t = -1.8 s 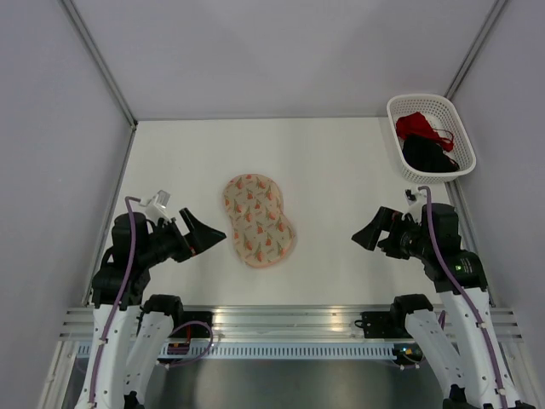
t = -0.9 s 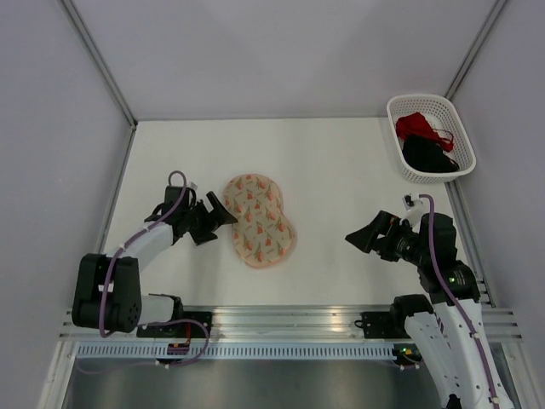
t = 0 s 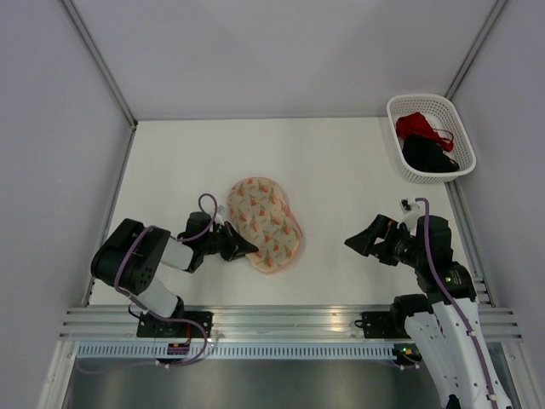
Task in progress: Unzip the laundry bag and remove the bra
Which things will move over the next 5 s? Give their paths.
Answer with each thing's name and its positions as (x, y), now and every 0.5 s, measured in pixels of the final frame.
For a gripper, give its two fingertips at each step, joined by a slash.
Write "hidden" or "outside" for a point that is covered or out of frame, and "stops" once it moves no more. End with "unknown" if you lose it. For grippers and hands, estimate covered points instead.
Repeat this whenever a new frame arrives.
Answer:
pink floral laundry bag: (265, 224) (276, 209) (282, 201) (283, 201) (284, 201) (284, 202) (284, 203) (284, 206) (288, 211) (294, 220) (291, 225)
robot's left gripper: (257, 249)/(257, 249) (280, 214)/(280, 214) (277, 223)/(277, 223) (281, 223)/(281, 223) (282, 224)/(282, 224) (282, 227)/(282, 227) (282, 229)/(282, 229) (279, 229)/(279, 229) (279, 235)/(279, 235) (272, 238)/(281, 234) (238, 237)/(261, 227)
robot's right gripper: (346, 241)/(365, 248) (346, 241)/(359, 243) (330, 224)/(352, 223) (286, 243)/(311, 234) (277, 247)/(299, 241) (281, 239)/(297, 236) (289, 234)/(289, 234) (308, 243)/(308, 243) (324, 247)/(324, 247) (333, 246)/(333, 246) (323, 256)/(323, 256)

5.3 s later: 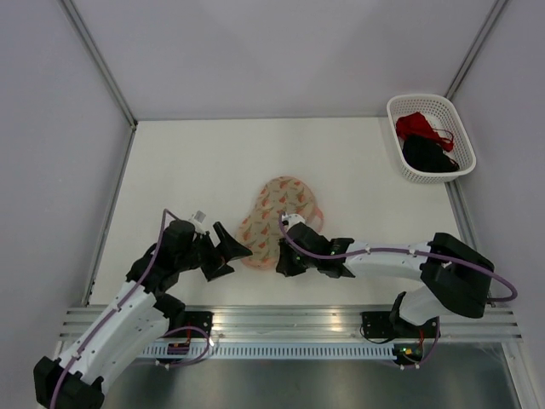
pink floral laundry bag: (279, 223) (274, 226) (275, 228) (279, 231) (280, 229) (284, 224) (299, 216) (295, 213) (290, 215) stops
black bra: hidden hidden hidden hidden hidden (284, 225) (297, 217) hidden hidden hidden hidden
robot's left gripper: (234, 268)/(250, 252) (237, 276)/(251, 255) (232, 262)/(240, 247) (237, 242)/(237, 242) (238, 239)/(238, 239) (241, 226)/(241, 226) (246, 196)/(262, 183) (240, 245)/(257, 229) (277, 247)/(294, 231) (287, 237)/(289, 235) (282, 231)/(282, 231)
robot's right gripper: (277, 269)/(277, 269) (251, 268)/(251, 268) (251, 268)/(251, 268) (260, 266)/(260, 266) (289, 260)/(289, 260) (333, 238)/(333, 238) (340, 235)/(340, 235) (307, 254)/(307, 254) (290, 257)/(290, 257) (292, 256)/(292, 256) (318, 262)/(318, 262)

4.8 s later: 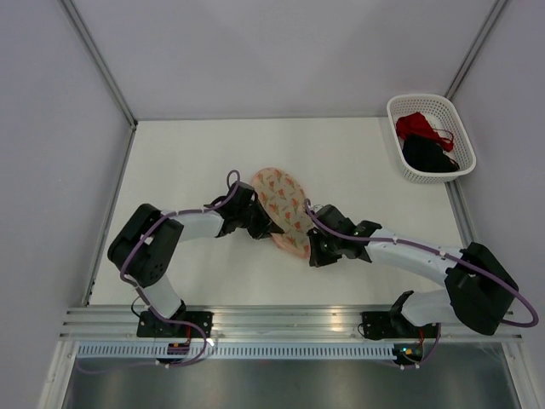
pink floral laundry bag: (288, 213) (287, 212) (285, 212) (281, 214) (283, 213) (289, 209) (296, 205) (300, 206) stops
robot's left gripper: (282, 231)/(282, 231) (281, 237)/(281, 237) (272, 240)/(283, 237) (243, 232)/(261, 225) (224, 244)/(241, 233) (221, 252)/(238, 241) (221, 252)/(238, 241) (219, 255)/(237, 244) stops
robot's right gripper: (311, 264)/(311, 264) (333, 245)/(333, 245) (335, 230)/(350, 228) (314, 241)/(336, 234) (287, 255)/(302, 245) (286, 251)/(286, 251) (339, 200)/(340, 200) (341, 200)/(361, 204) (289, 210)/(307, 206) (282, 211)/(298, 205) (290, 208)/(290, 208)

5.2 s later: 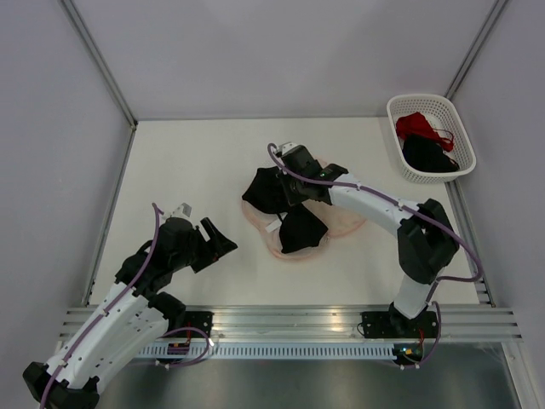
black bra: (285, 210) (334, 149) (388, 110) (417, 115) (426, 125) (430, 138) stops
robot's left gripper: (217, 257)/(235, 245) (217, 257)/(235, 245) (216, 259)/(233, 248) (213, 263)/(231, 252) (215, 267)/(233, 255) (215, 266)/(232, 254) (213, 264)/(231, 252) (207, 257)/(224, 244) (201, 251)/(217, 238) (196, 251)/(212, 238) (194, 252)/(210, 238)
robot's right gripper: (290, 197)/(290, 197) (310, 147)/(310, 147) (409, 62)/(409, 62) (445, 74)/(445, 74) (427, 127)/(427, 128) (405, 122)/(429, 135) (387, 135)/(415, 150) (358, 214)/(374, 231) (350, 218)/(363, 237) (356, 225)/(356, 225) (354, 209)/(354, 209)

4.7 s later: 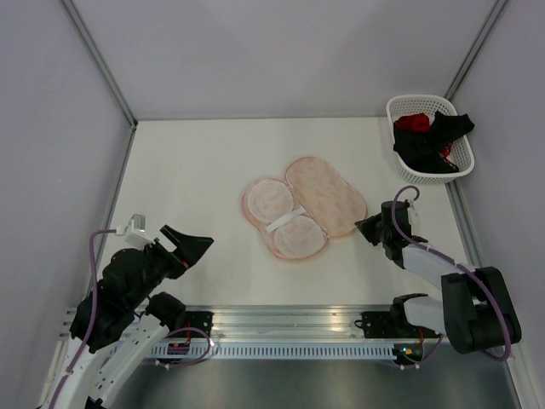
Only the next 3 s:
pink floral laundry bag: (303, 208) (289, 200) (273, 221) (267, 228) stops
robot's left gripper: (195, 251)/(211, 238) (194, 252)/(210, 239) (186, 255)/(200, 241) (182, 257)/(197, 243) (193, 259)/(211, 243) (214, 250)/(236, 237) (218, 252)/(239, 242)
robot's right gripper: (357, 223)/(357, 223) (321, 187)/(321, 187) (279, 268)/(279, 268) (274, 276)/(283, 263) (270, 267)/(289, 245) (315, 253)/(323, 252) (311, 241)/(336, 239)

